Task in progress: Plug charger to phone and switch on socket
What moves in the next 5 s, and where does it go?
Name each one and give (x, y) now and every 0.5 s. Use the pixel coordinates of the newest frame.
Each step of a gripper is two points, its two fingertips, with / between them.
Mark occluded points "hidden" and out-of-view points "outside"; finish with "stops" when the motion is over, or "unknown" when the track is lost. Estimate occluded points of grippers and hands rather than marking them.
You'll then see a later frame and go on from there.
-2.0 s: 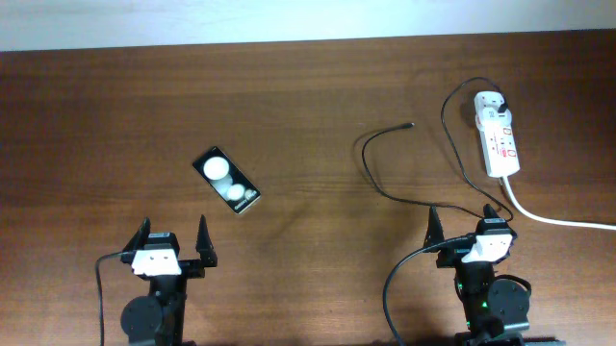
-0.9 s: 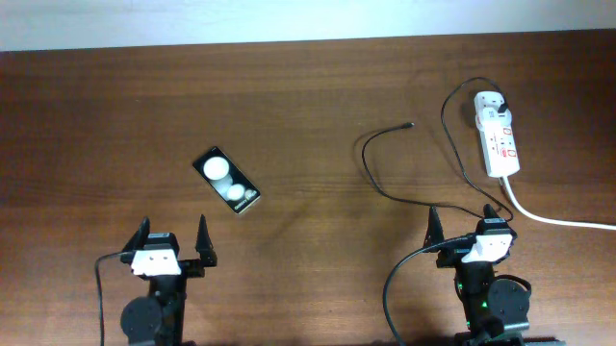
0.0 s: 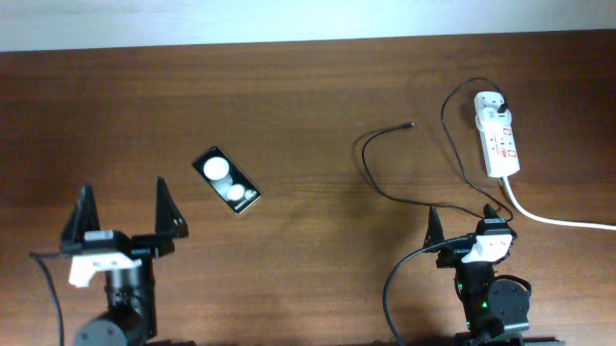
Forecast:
black smartphone: (226, 180) (226, 180) (226, 180) (226, 180) (226, 180) (226, 180) (226, 180) (222, 167) (216, 150) (223, 147) (289, 196)
robot's left gripper: (91, 192)/(159, 185) (115, 181)/(173, 171) (169, 200)/(211, 172) (209, 180)/(243, 153) (212, 189)/(245, 165) (213, 194)/(244, 170) (218, 190)/(241, 173) (216, 187)/(242, 172) (197, 150)/(228, 134) (199, 163)/(239, 151) (275, 202)/(298, 186)

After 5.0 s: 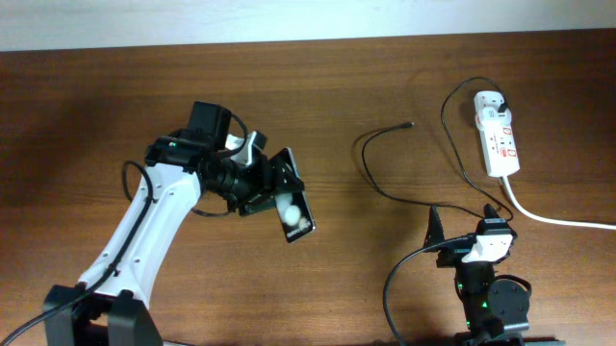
black smartphone: (289, 196) (313, 188) stops
robot's left gripper: (275, 202)/(298, 186) (305, 198)/(313, 172) (307, 198)/(313, 170) (307, 196)/(313, 171) (296, 190)/(310, 174) (296, 190)/(310, 174) (301, 193)/(312, 170) stops
robot's right gripper: (433, 207)/(484, 206) (433, 207)/(484, 206) (433, 207)/(484, 206) (410, 215)/(450, 207) (365, 309)/(371, 266) (381, 254)/(408, 240) (401, 254)/(436, 233) (374, 206)/(417, 201) (286, 217)/(343, 215) (297, 197)/(333, 198) (307, 195)/(312, 196)

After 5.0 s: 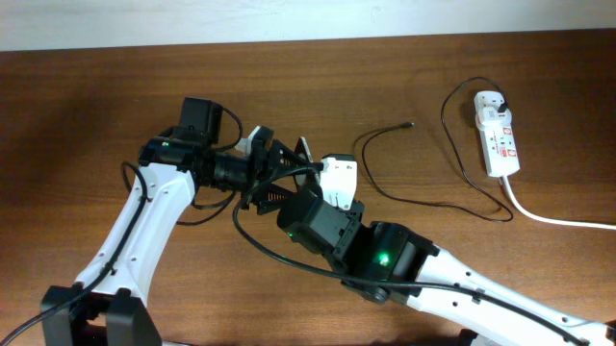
black smartphone: (310, 185) (315, 187) (314, 179) (327, 194) (313, 196) (277, 213) (265, 220) (264, 221) (263, 222) (260, 231) (254, 241)
robot's left gripper: (301, 195)/(312, 169) (213, 221)/(232, 201) (173, 295)/(230, 304) (226, 224)/(238, 217) (253, 228)/(250, 204) (250, 225)/(246, 201) (256, 215)/(254, 200) (254, 210)/(253, 202) (262, 208)/(262, 207) (260, 231)/(260, 230) (253, 231)/(253, 230)
robot's right gripper: (307, 195)/(312, 196) (311, 188)/(311, 188) (317, 187)/(318, 187) (334, 204)/(334, 204) (309, 205)/(309, 205) (269, 222)/(270, 222) (262, 228)/(262, 229) (260, 227)/(260, 227) (261, 225)/(263, 229) (337, 202)/(364, 217) (385, 114)/(409, 129)

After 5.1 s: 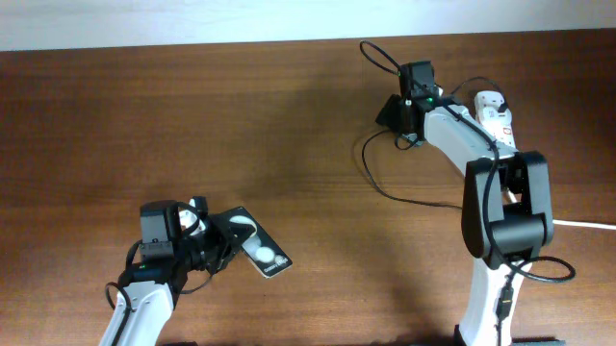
black smartphone: (253, 242) (256, 239) (262, 224) (263, 211) (262, 204) (263, 207) (262, 212) (264, 220) (262, 209) (261, 212) (284, 177)
black charger cable: (445, 163) (443, 173) (448, 193) (438, 205) (414, 212) (411, 213) (410, 214) (408, 215) (409, 212) (409, 211) (411, 201)
robot's left gripper: (252, 230)/(252, 230) (253, 231)/(253, 230) (264, 204)/(264, 204) (262, 185)/(263, 185) (263, 187)/(263, 187) (265, 191)/(265, 191) (267, 198)/(267, 198) (269, 205)/(269, 205) (265, 193)/(266, 193) (264, 195)/(264, 195) (281, 162)/(281, 162)
robot's right gripper: (384, 114)/(406, 128) (351, 163)/(351, 163) (391, 204)/(391, 204) (324, 304)/(324, 304) (296, 282)/(296, 282) (287, 287)/(288, 287) (283, 284)/(286, 281) (291, 302)/(319, 274) (278, 285)/(297, 269) (273, 272)/(278, 268) (352, 291)/(393, 254)

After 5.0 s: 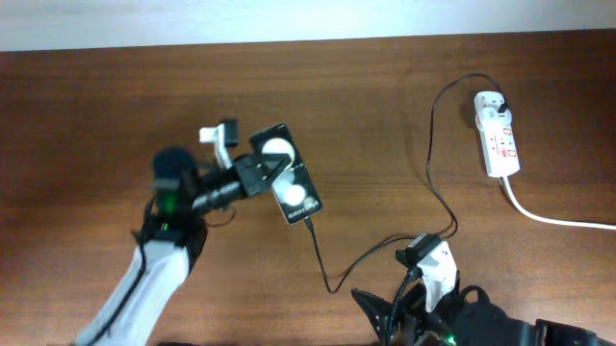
black smartphone: (286, 174) (295, 185) (291, 190) stops
robot's left gripper: (286, 158)/(286, 158) (302, 180)/(303, 179) (283, 180)/(312, 168) (256, 168)/(291, 158) (168, 192)/(219, 182) (140, 287)/(200, 283) (122, 344)/outside outside outside stops
robot's right gripper: (354, 291)/(395, 255) (353, 291)/(396, 257) (338, 289)/(383, 259) (335, 282)/(382, 257) (320, 284)/(367, 262) (316, 270)/(366, 263) (321, 269)/(360, 265) (486, 176)/(486, 176) (527, 130)/(527, 130) (513, 125)/(514, 125) (505, 129)/(505, 129)

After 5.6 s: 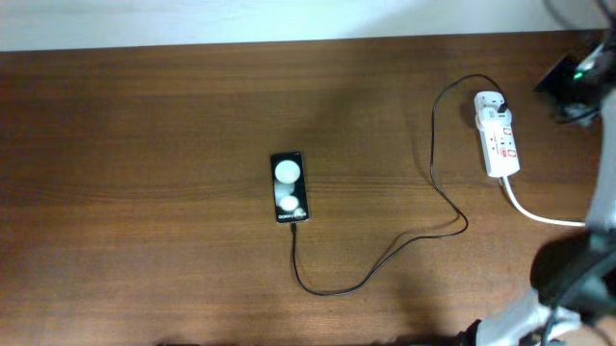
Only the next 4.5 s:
robot's left gripper: outside outside (124, 307)/(186, 309) (170, 218)/(220, 220) stops
robot's right gripper: (542, 97)/(542, 97) outside (612, 218)/outside outside outside outside (518, 256)/(566, 225) (424, 206)/(464, 207) (424, 208)/(463, 211) (442, 205)/(492, 208)

